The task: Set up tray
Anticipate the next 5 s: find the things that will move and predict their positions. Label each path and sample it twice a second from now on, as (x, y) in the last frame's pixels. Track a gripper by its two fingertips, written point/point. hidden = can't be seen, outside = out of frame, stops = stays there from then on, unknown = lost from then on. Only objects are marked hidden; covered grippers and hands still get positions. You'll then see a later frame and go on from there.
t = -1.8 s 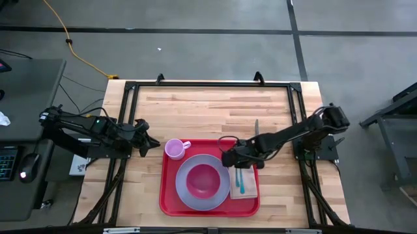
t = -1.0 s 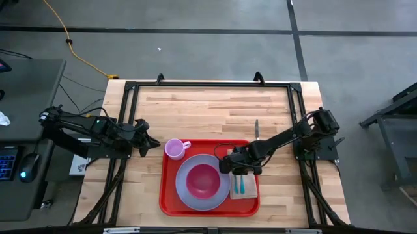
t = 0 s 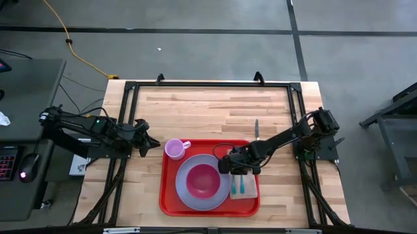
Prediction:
robot's right gripper: (232, 174)/(233, 174) (231, 174)/(233, 174) (235, 164)/(236, 164) (252, 144)/(252, 144) (258, 139)/(259, 138) (257, 138)/(262, 137) (257, 137)/(264, 136) (257, 139)/(264, 139) (255, 141)/(261, 141) (258, 140)/(262, 140) (263, 140)/(263, 140)

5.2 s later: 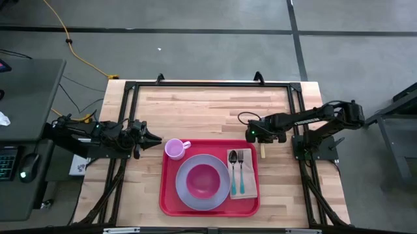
knife with yellow handle: (261, 138) (264, 136) (254, 138) (249, 146) (245, 156) (247, 170) stops
robot's right gripper: (263, 140)/(263, 140) (264, 139)/(264, 139) (254, 139)/(254, 139) (255, 153)/(256, 153) (248, 166)/(248, 166) (247, 174)/(247, 174) (248, 173)/(249, 173) (248, 174)/(248, 174) (246, 173)/(249, 173) (243, 172)/(247, 172) (246, 158)/(249, 158)

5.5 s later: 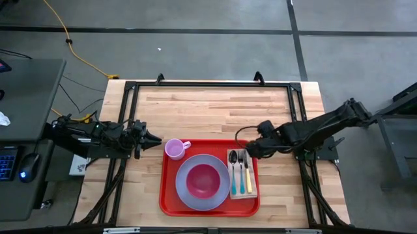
robot's left gripper: (161, 140)/(161, 143) (161, 144)/(160, 148) (160, 147)/(158, 151) (159, 147)/(157, 151) (159, 146)/(157, 151) (159, 147)/(157, 151) (159, 147)/(157, 151) (159, 148)/(158, 152) (158, 149)/(156, 154) (163, 149)/(161, 153) (163, 149)/(161, 153)
robot's right gripper: (259, 143)/(262, 142) (262, 125)/(265, 123) (258, 133)/(260, 131) (263, 132)/(264, 131) (269, 127)/(270, 125) (269, 127)/(269, 125) (261, 139)/(260, 137) (261, 144)/(260, 141) stops

